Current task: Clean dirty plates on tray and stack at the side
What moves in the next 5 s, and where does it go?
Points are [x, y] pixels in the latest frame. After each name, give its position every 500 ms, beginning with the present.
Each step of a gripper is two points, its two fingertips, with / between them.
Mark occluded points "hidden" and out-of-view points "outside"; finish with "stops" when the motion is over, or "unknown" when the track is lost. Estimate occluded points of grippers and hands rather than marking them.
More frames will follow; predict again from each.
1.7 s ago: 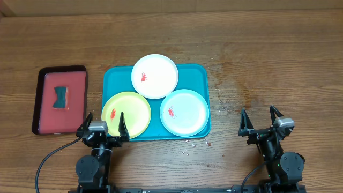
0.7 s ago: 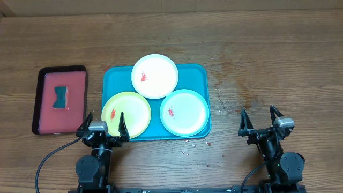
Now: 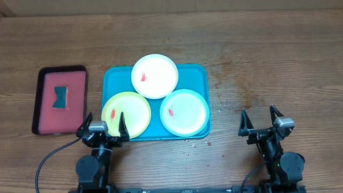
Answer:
robot's left gripper: [93, 113]/[122, 113] [93, 113]/[122, 113] [93, 113]/[122, 113] [93, 113]/[122, 113] [93, 113]/[122, 113] [102, 112]/[129, 114] [106, 104]/[132, 113] [90, 79]/[120, 78] [38, 91]/[56, 70] [43, 92]/[66, 87] [53, 97]/[74, 95]

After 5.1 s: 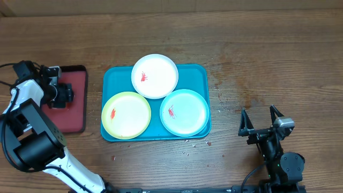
green and pink sponge: [61, 98] [61, 98] [62, 99] [62, 100] [62, 100] [60, 99] [60, 99] [62, 101] [65, 104] [66, 106] [66, 106]
robot's left gripper: [55, 96]/[73, 94] [52, 96]/[75, 94] [67, 103]/[67, 103] [62, 108]/[70, 106] [51, 105]/[75, 100] [55, 96]/[66, 94] [54, 93]/[68, 90] [55, 100]/[77, 96] [61, 109]/[82, 103] [72, 112]/[72, 111] [56, 111]/[79, 105]

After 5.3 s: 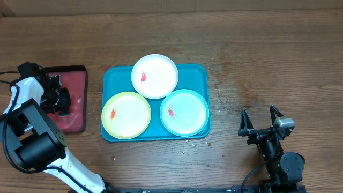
green and pink sponge: [64, 105] [55, 71] [61, 90] [59, 82] [53, 71] [63, 71] [74, 70] [104, 88] [120, 106] [130, 110] [131, 113]
robot's left gripper: [67, 107]/[67, 107] [58, 72]/[58, 72] [58, 84]/[58, 84] [67, 92]/[67, 92] [54, 74]/[54, 73] [48, 72]/[48, 72] [44, 72]/[44, 72] [111, 90]/[111, 90] [122, 107]/[122, 107] [131, 107]/[131, 107] [132, 111]/[132, 111]
robot's right gripper: [243, 110]/[270, 106] [243, 110]/[270, 106] [243, 110]/[270, 106] [243, 110]/[270, 106] [243, 110]/[270, 106] [243, 110]/[270, 106] [243, 110]/[270, 106] [243, 110]/[270, 106] [243, 110]/[270, 106] [243, 110]/[270, 106] [237, 117]/[259, 103]

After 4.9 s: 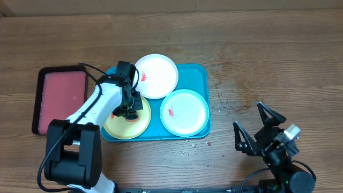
green and pink sponge: [131, 113] [132, 114] [133, 115] [131, 116] [128, 116] [128, 115] [129, 114] [130, 116] [116, 116] [124, 90] [125, 107]
robot's left gripper: [132, 111]/[132, 110] [134, 111]/[134, 111] [134, 114]/[134, 114] [135, 115]/[135, 115] [128, 114]/[128, 114] [129, 113]/[129, 113] [129, 112]/[134, 111] [131, 114]/[131, 114] [114, 116]/[114, 116] [124, 88]/[124, 88] [126, 106]/[126, 106]
robot's right gripper: [235, 121]/[258, 103] [227, 82]/[244, 74] [187, 84]/[200, 86] [168, 88]/[185, 88] [154, 93]/[163, 93] [145, 107]/[154, 106] [149, 109]/[151, 109] [152, 108]/[152, 108] [155, 106]/[155, 106] stops

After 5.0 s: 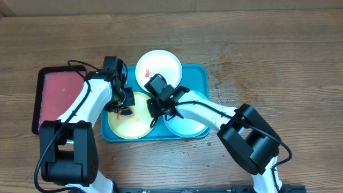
green and pink sponge: [125, 107] [121, 110] [116, 112] [113, 114] [116, 113] [121, 111] [128, 113] [136, 115] [115, 111] [90, 107] [85, 107]
yellow plate: [132, 115] [130, 116] [130, 115] [129, 115] [130, 115] [130, 115] [130, 116] [131, 116] [129, 111] [145, 98] [150, 89]
robot's left gripper: [126, 106]/[126, 106] [126, 109]/[126, 109] [118, 114]/[118, 114] [114, 106]/[114, 106] [121, 112]/[121, 112] [120, 111]/[120, 111] [112, 113]/[112, 113] [137, 116]/[137, 116] [114, 97]/[114, 97] [79, 103]/[79, 103] [81, 104]/[81, 104]
robot's right gripper: [155, 107]/[155, 107] [154, 107]/[154, 107] [154, 107]/[154, 107] [153, 106]/[153, 106] [153, 107]/[153, 107] [154, 108]/[154, 108] [154, 109]/[154, 109] [154, 110]/[154, 110] [151, 104]/[151, 104] [169, 88]/[169, 88] [162, 75]/[162, 75]

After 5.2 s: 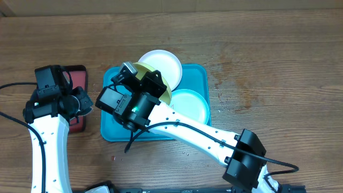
yellow plate: [150, 85] [149, 84] [145, 87] [152, 87] [199, 75] [228, 70] [232, 75] stops
white plate: [159, 72] [159, 72] [159, 72] [159, 72] [159, 72] [159, 72] [159, 72] [158, 72] [151, 76] [140, 81] [140, 81]
robot's left gripper: [81, 104]/[81, 104] [81, 104]/[81, 104] [81, 104]/[81, 104] [81, 105]/[82, 104] [82, 104]/[82, 104] [82, 104]/[82, 104] [83, 103]/[83, 103] [84, 102]/[84, 102] [84, 102]/[84, 102] [85, 101]/[85, 101] [89, 100]/[89, 99]
robot's right gripper: [160, 73]/[160, 73] [156, 76]/[156, 76] [152, 73]/[152, 73] [147, 79]/[147, 78] [217, 63]/[217, 63] [257, 78]/[259, 79] [225, 59]/[236, 64] [175, 65]/[187, 64] [171, 73]/[176, 72] [164, 77]/[169, 77] [162, 90]/[162, 90]

